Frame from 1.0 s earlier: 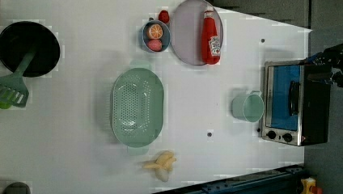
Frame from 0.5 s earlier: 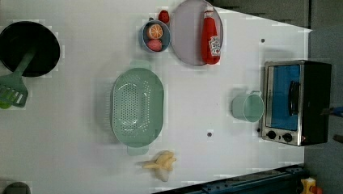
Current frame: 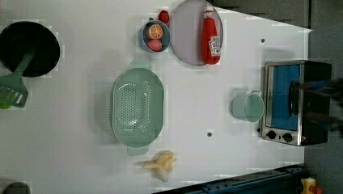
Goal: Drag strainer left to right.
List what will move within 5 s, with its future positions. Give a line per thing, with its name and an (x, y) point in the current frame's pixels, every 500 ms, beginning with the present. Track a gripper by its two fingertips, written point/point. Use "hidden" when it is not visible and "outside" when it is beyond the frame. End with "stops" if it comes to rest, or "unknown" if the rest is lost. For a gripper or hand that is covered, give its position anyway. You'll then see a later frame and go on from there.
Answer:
green oval strainer: (137, 108) (137, 108) (137, 108) (137, 108) (138, 108) (141, 107) (146, 106) (165, 104) (188, 99) (202, 101) (211, 103)
black robot gripper: (299, 87)/(304, 116) (190, 104)/(207, 132) (154, 102)/(165, 132) (141, 100)/(149, 128) (140, 99)/(145, 124) (141, 95)/(146, 120) (145, 96)/(150, 121) (169, 93)/(172, 117) (193, 88)/(194, 111) (206, 89)/(207, 111) (213, 90)/(216, 111)

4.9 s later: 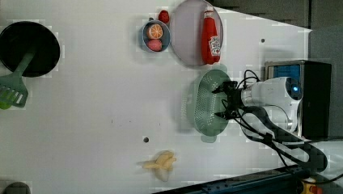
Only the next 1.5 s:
black robot gripper: (212, 92)/(214, 114) (217, 83)/(221, 105) (235, 76)/(246, 97) (290, 52)/(303, 73)

